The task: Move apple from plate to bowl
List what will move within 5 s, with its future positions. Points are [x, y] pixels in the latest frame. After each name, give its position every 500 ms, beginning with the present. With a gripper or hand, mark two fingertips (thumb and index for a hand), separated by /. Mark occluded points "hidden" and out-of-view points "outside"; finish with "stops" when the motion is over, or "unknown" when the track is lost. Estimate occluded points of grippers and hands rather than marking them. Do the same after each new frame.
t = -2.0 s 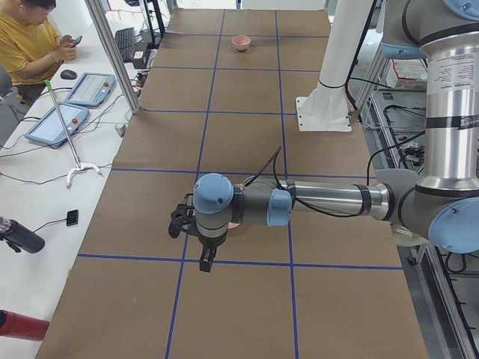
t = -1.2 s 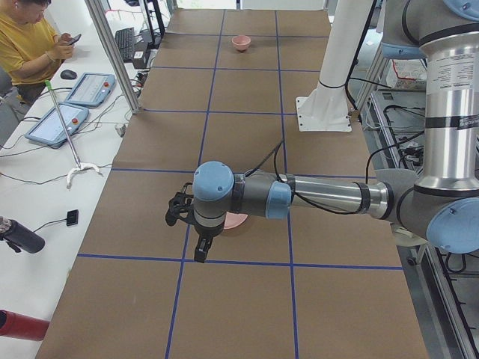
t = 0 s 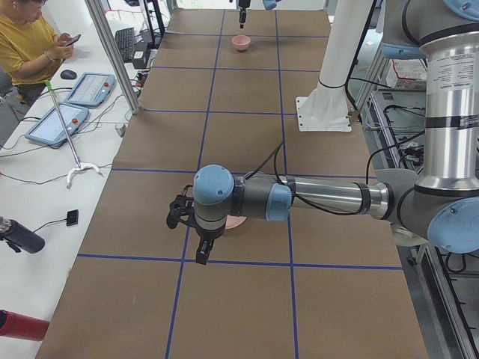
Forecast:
small pink bowl: [241, 43] [241, 43] [242, 43] [244, 43] [240, 56] [235, 71] [231, 87] [232, 94] [234, 101] [235, 107] [235, 107]
hand on the left: [67, 43]/[73, 46] [66, 45]/[71, 48] [62, 48]/[68, 52] [58, 52]/[64, 56] [56, 55]/[62, 59] [54, 57]/[60, 61] [52, 60]/[58, 63] [59, 63]/[64, 67] [66, 66]/[71, 71] [72, 70]/[78, 74] [72, 70]/[78, 74]
hand on the right: [68, 36]/[73, 40] [66, 37]/[70, 40] [59, 39]/[62, 41] [51, 41]/[54, 42] [52, 45]/[56, 47] [55, 51]/[60, 52] [58, 56]/[64, 58] [76, 47]/[82, 48] [94, 37]/[101, 37] [111, 28]/[119, 27] [111, 29]/[120, 29]
robot's left gripper: [204, 259]/[213, 231] [205, 259]/[214, 231] [205, 260]/[214, 232] [205, 260]/[214, 232] [205, 260]/[214, 232] [205, 259]/[214, 232] [206, 261]/[215, 233] [207, 262]/[215, 235] [207, 262]/[216, 235] [207, 262]/[216, 234] [200, 244]/[211, 218]
robot's right gripper: [241, 33]/[240, 28] [242, 40]/[241, 35] [243, 43]/[243, 40] [243, 42]/[243, 42] [235, 42]/[235, 42] [227, 59]/[227, 59] [233, 84]/[233, 84] [237, 98]/[237, 97] [237, 102]/[237, 101] [233, 102]/[235, 97] [216, 73]/[220, 67]

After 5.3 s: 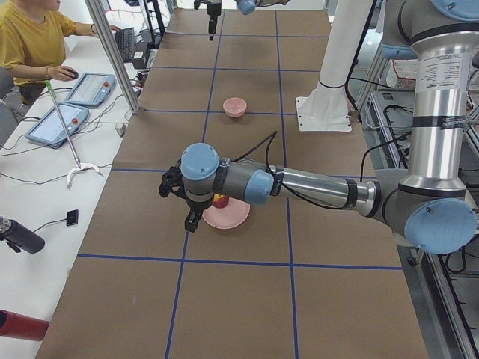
red and yellow apple: [219, 198] [219, 198] [219, 198] [219, 198] [219, 198] [219, 198] [219, 198] [219, 198] [220, 193] [222, 172] [223, 150]
robot's left gripper: [194, 226]/[206, 202] [203, 199]/[213, 179] [210, 193]/[219, 176] [212, 199]/[221, 182] [210, 206]/[219, 189] [210, 201]/[219, 185] [212, 204]/[220, 188] [215, 207]/[223, 190] [217, 205]/[224, 190] [220, 188]/[227, 173] [221, 162]/[226, 147]
robot's right gripper: [212, 45]/[214, 39] [225, 19]/[222, 11] [241, 6]/outside [245, 6]/outside stops

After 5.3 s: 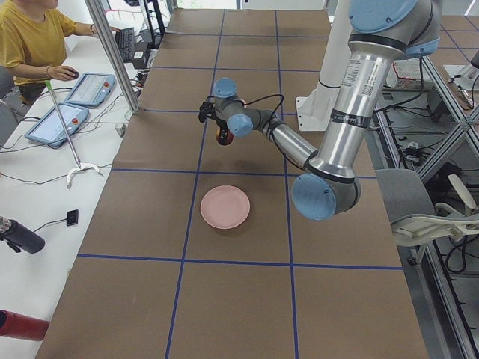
red and yellow apple: [225, 136] [229, 118] [233, 100] [235, 104] stops
robot's left gripper: [223, 145]/[227, 131] [234, 116]/[236, 104] [233, 107]/[234, 97] [234, 111]/[235, 101] [234, 111]/[236, 100] [231, 107]/[233, 95] [217, 122]/[223, 109] [195, 173]/[208, 157] [199, 231]/[213, 209] [212, 259]/[224, 233] [210, 255]/[222, 231]

